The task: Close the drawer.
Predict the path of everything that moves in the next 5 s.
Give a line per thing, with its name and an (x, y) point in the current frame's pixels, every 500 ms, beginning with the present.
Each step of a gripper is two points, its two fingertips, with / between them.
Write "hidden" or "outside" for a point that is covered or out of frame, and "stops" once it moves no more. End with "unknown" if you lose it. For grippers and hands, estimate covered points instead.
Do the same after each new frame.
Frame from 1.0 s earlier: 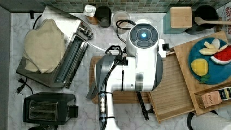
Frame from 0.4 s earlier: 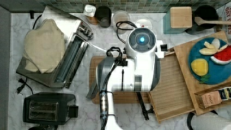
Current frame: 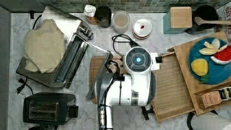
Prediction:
gripper: (135, 68)/(132, 66) (131, 78)/(128, 77) (129, 85)/(126, 85) (131, 83)/(128, 83) (133, 90)/(130, 90) (131, 97)/(128, 98) (132, 91)/(129, 92) (140, 89)/(137, 90) (140, 89)/(137, 90) (138, 98)/(135, 98) (139, 94)/(137, 95)

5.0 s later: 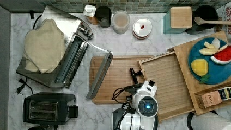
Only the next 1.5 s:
wooden drawer with black handle: (166, 86) (175, 83) (184, 80) (193, 77)
gripper: (139, 94)/(137, 95) (141, 94)/(138, 95) (147, 92)/(144, 94) (166, 86)/(164, 88)

